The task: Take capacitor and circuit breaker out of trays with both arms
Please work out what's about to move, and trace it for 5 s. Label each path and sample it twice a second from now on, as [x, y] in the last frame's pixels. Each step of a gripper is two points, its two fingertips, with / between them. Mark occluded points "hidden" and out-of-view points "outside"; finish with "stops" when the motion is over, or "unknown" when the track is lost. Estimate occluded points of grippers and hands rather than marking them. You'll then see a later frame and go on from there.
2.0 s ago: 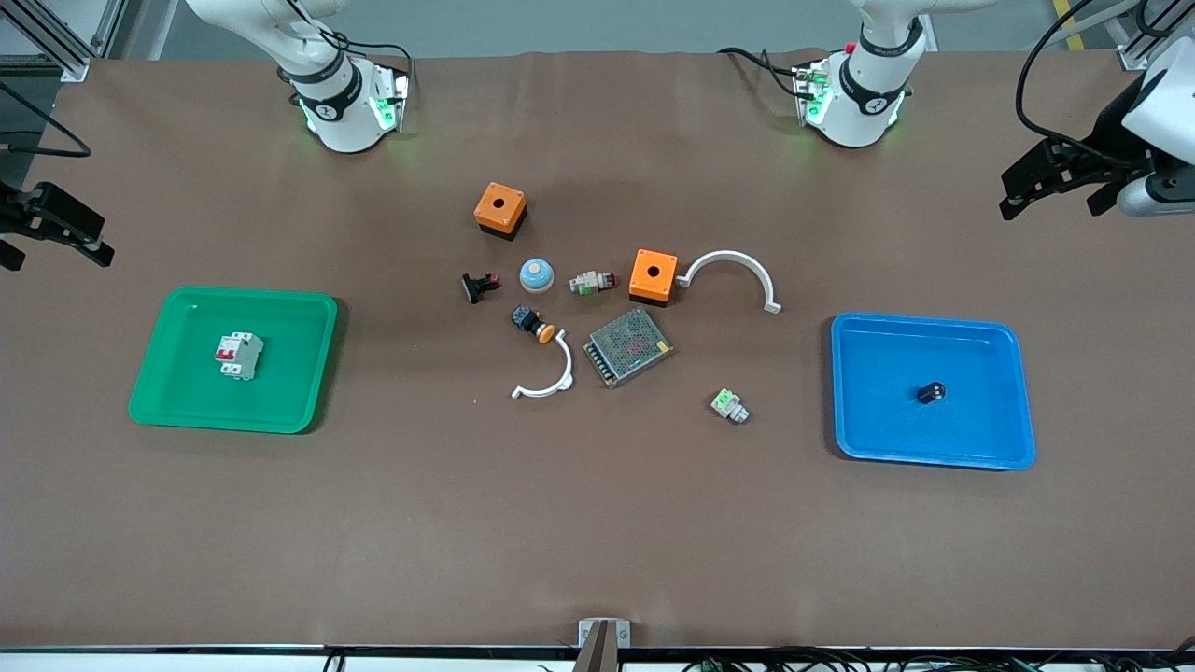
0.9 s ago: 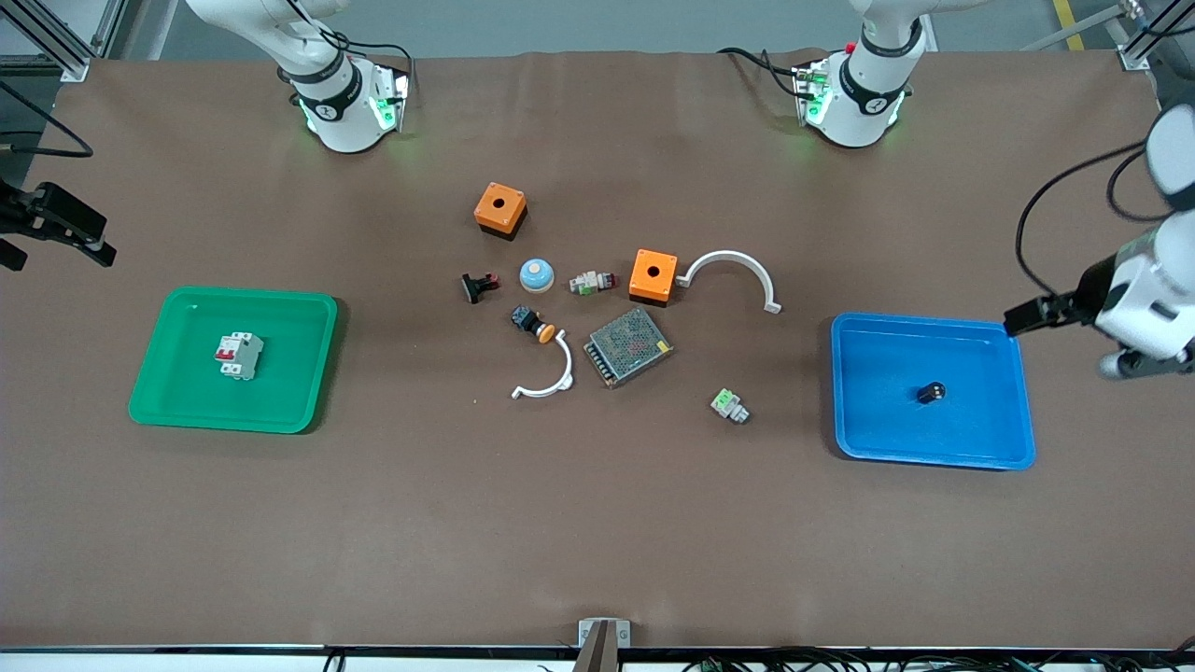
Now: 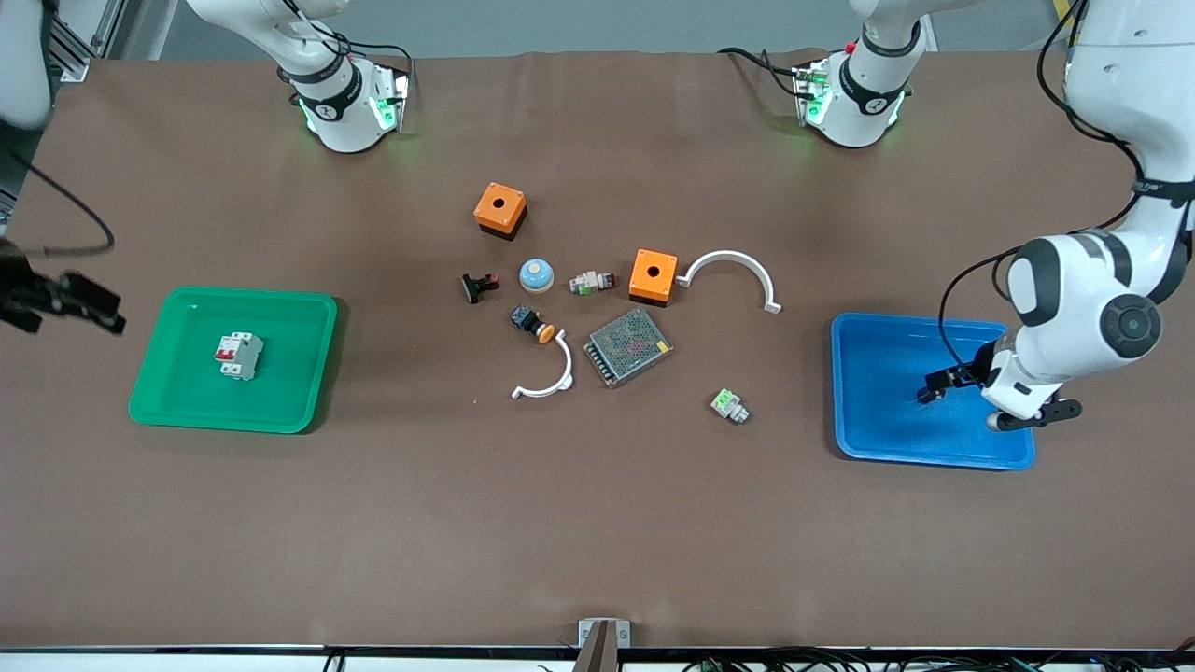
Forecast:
small black capacitor: [930, 392] [930, 392] [930, 392] [900, 379] [815, 340] [750, 321] [725, 331] [738, 330] stops
white and red circuit breaker: [239, 355] [239, 355] [239, 355] [239, 355] [239, 355] [239, 355] [239, 355] [248, 352] [299, 348] [367, 359] [435, 370]
robot's left gripper: [932, 386]/[980, 376] [916, 393]/[956, 385] [922, 395]/[943, 391] [916, 388]/[935, 385] [816, 344]/[834, 340] [747, 323]/[763, 318] [727, 334]/[746, 327] [762, 374]/[811, 351] [879, 417]/[938, 397] [994, 371]/[1065, 353] [1042, 287]/[1117, 276]
robot's right gripper: [40, 325]/[118, 327] [101, 382]/[160, 390] [176, 352]/[226, 359] [196, 343]/[245, 348] [209, 344]/[250, 348] [215, 344]/[248, 347] [224, 345]/[244, 347] [222, 344]/[242, 345] [328, 328]/[350, 332] [432, 349]/[453, 354] [459, 359]/[480, 364]

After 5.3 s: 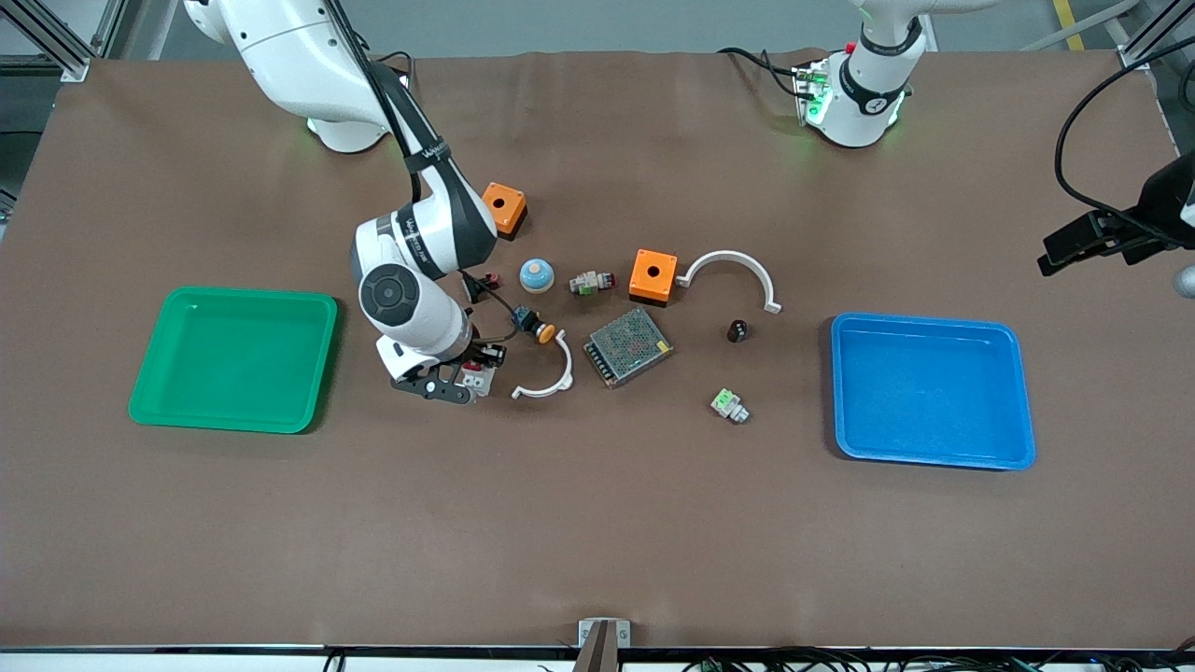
robot's left gripper: [1045, 269]/[1122, 259] [1039, 251]/[1117, 243] [1039, 249]/[1117, 241] [1040, 247]/[1118, 238] [1035, 245]/[1113, 238] [1016, 234]/[1096, 230] [1003, 227]/[1083, 224] [993, 226]/[1073, 224] [995, 223]/[1076, 221] stops
robot's right gripper: [469, 358]/[489, 362] [474, 355]/[494, 360] [468, 357]/[502, 364] [389, 347]/[442, 359] [223, 285]/[296, 286] [43, 249]/[128, 241] outside/[67, 250] outside/[66, 257] outside/[60, 263] outside/[45, 263] outside/[43, 262]

